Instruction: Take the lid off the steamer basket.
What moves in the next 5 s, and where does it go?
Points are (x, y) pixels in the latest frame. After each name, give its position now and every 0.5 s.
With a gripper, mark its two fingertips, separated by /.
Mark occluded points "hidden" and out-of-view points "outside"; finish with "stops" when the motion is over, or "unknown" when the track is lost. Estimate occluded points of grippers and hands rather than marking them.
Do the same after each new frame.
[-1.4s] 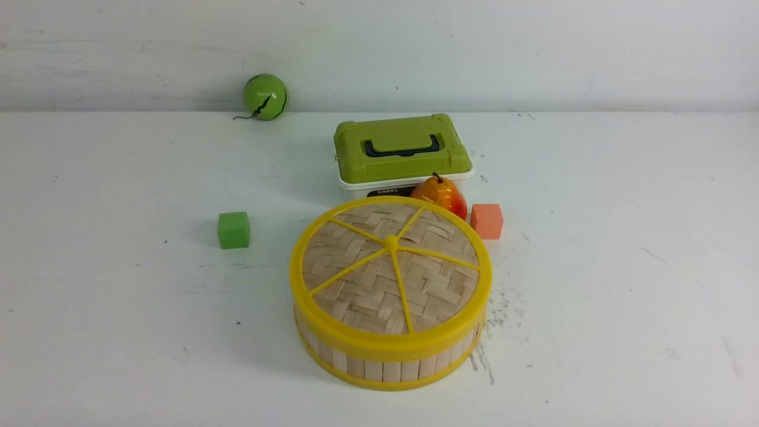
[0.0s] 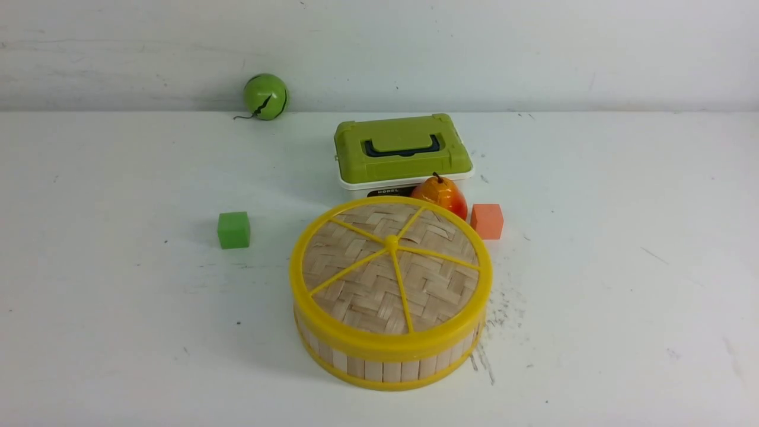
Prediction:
yellow-rimmed woven bamboo steamer lid: (390, 274) (390, 274) (390, 274) (390, 274) (390, 274) (479, 295) (567, 317) (614, 332) stops
robot's right gripper: outside outside (657, 248)/(658, 247) (400, 225)/(427, 208) (379, 247)/(395, 236) (464, 136)/(474, 130) (640, 280)/(651, 277) (603, 297)/(621, 293) (684, 220)/(690, 219) outside outside

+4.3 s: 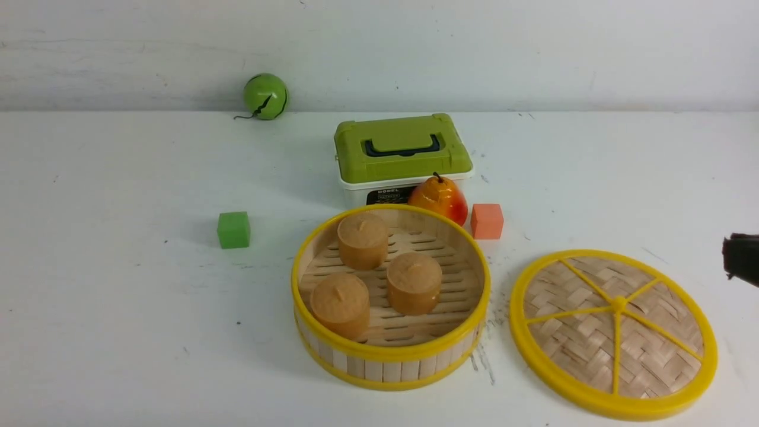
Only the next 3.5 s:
robot's right gripper: (725, 249)/(725, 249) outside outside outside stops

